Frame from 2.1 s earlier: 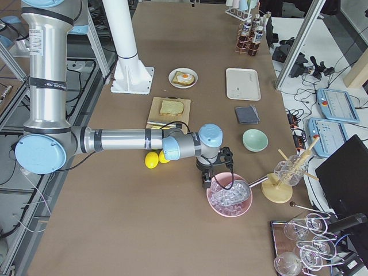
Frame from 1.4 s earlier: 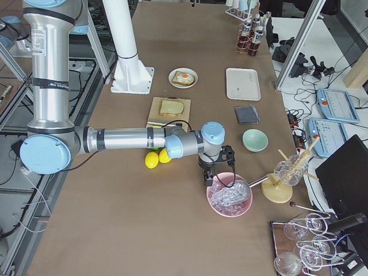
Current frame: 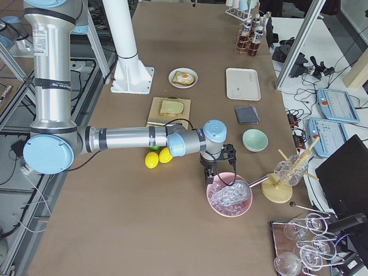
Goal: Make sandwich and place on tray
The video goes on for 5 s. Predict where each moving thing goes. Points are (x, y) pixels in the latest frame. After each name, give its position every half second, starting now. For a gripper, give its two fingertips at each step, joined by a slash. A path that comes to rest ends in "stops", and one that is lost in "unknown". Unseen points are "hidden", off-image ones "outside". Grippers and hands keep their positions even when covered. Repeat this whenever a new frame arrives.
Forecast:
robot's right gripper: (204, 164)/(207, 181) (205, 169)/(207, 186) (207, 172)/(204, 189) (209, 172)/(206, 189) (211, 170)/(207, 188) (209, 175)/(208, 193) (207, 176)/(206, 196) (205, 160)/(206, 179) (197, 132)/(200, 149) (189, 112)/(191, 127) (183, 104)/(184, 119)

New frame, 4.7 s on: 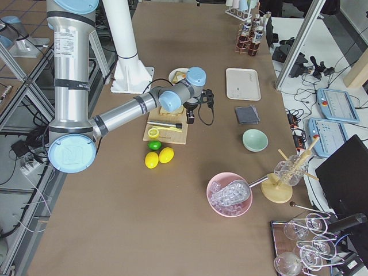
plain bread slice: (172, 108) (172, 108) (172, 108) (172, 108) (172, 108) (172, 108) (172, 107) (172, 105) (172, 102) (175, 94) (179, 83)
robot's right gripper: (186, 108)/(189, 123) (180, 102)/(180, 116) (173, 103)/(172, 116) (172, 105)/(171, 118) (171, 107)/(170, 119) (170, 109)/(169, 120) (169, 110)/(168, 119) (169, 110)/(168, 119) (169, 111)/(169, 111) (173, 96)/(173, 97) (177, 80)/(177, 80)

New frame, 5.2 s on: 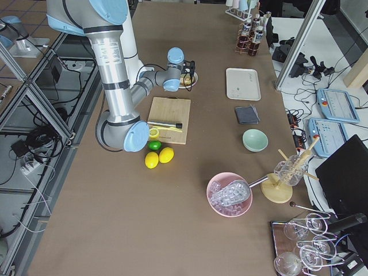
robot's left gripper: outside/(194, 2) outside/(194, 2) outside/(194, 1) outside/(194, 1) outside/(195, 2) (199, 7)/(199, 10) (198, 27)/(199, 29) (192, 48)/(192, 50) (187, 62)/(187, 64) (186, 67)/(186, 70) (185, 68)/(185, 70)
robot's right gripper: (177, 77)/(177, 78) (178, 73)/(178, 74) (179, 73)/(179, 73) (179, 73)/(179, 74) (181, 72)/(180, 78) (186, 69)/(183, 81) (197, 73)/(194, 86) (202, 90)/(201, 105) (199, 108)/(199, 124) (197, 115)/(197, 131) (197, 116)/(197, 132)

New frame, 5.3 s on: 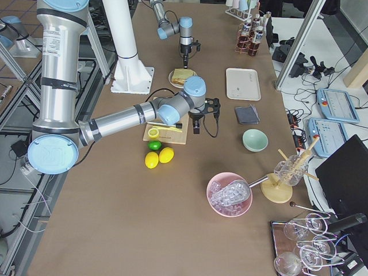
plain bread slice: (183, 75) (185, 75) (189, 73) (215, 72) (232, 74) (241, 78) (245, 80) stops
round white plate: (183, 78) (185, 78) (189, 76) (215, 75) (231, 77) (240, 81) (245, 82) stops
bread slice with fried egg: (183, 78) (186, 78) (190, 76) (216, 75) (232, 78) (241, 81) (246, 83) stops
robot's left gripper: (184, 69)/(184, 70) (184, 69)/(184, 69) (190, 65)/(190, 65) (209, 63)/(209, 63) (233, 69)/(233, 69) (240, 71)/(240, 71) (238, 65)/(240, 68) (229, 46)/(231, 49) (219, 28)/(219, 30) (214, 12)/(212, 15) outside/(207, 2)
robot's right gripper: (197, 116)/(197, 132) (197, 116)/(197, 131) (196, 115)/(197, 131) (196, 114)/(197, 130) (198, 114)/(198, 130) (199, 114)/(199, 130) (200, 113)/(201, 129) (205, 119)/(205, 136) (210, 139)/(211, 156) (208, 156)/(211, 174) (207, 167)/(211, 186)

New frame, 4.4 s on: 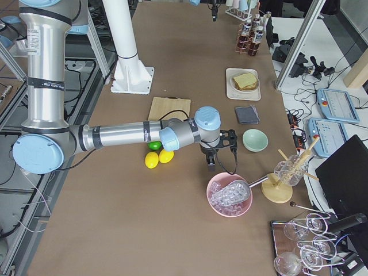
robot's left gripper: (214, 14)/(212, 17) (212, 0)/(208, 4) outside outside outside outside outside outside outside outside outside
robot's right gripper: (209, 153)/(211, 172) (208, 165)/(211, 184) (204, 176)/(209, 195) (203, 177)/(207, 197) (201, 179)/(205, 200) (200, 182)/(202, 202) (198, 181)/(201, 202) (198, 180)/(201, 201) (196, 177)/(198, 198) (196, 175)/(198, 196) (196, 174)/(199, 194)

